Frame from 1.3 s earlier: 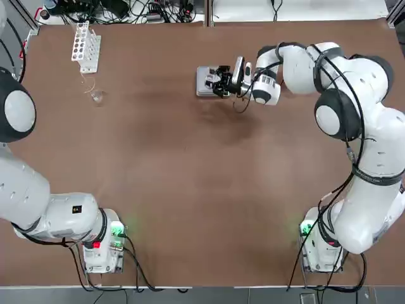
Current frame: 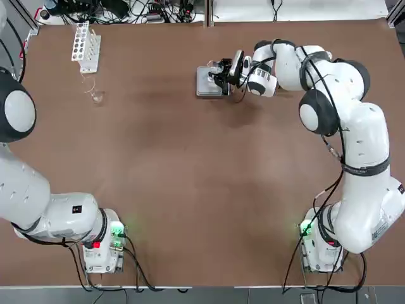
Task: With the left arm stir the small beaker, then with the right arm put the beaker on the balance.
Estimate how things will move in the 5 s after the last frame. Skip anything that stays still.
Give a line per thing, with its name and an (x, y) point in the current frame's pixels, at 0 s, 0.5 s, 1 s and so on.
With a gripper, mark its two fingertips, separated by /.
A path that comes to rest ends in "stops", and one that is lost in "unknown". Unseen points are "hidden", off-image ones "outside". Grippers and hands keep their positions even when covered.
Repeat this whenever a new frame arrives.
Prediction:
right gripper: (214, 64)/(209, 75) (215, 62)/(209, 76) (216, 60)/(209, 77) (218, 60)/(211, 76) (221, 55)/(214, 70) (226, 45)/(218, 60) (238, 30)/(229, 43) (247, 24)/(236, 34) (256, 17)/(245, 22) (270, 14)/(257, 14) (291, 10)/(273, 8)

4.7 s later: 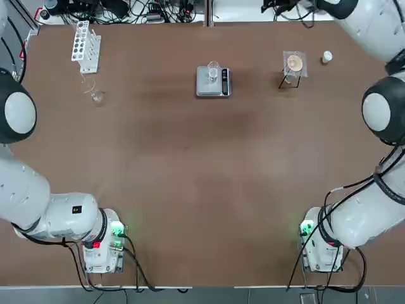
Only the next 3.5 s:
right gripper: (277, 14)/(262, 11) (300, 8)/(280, 6) (321, 3)/(300, 1) (335, 4)/(313, 2) (350, 5)/(326, 3) (356, 5)/(331, 5) stops

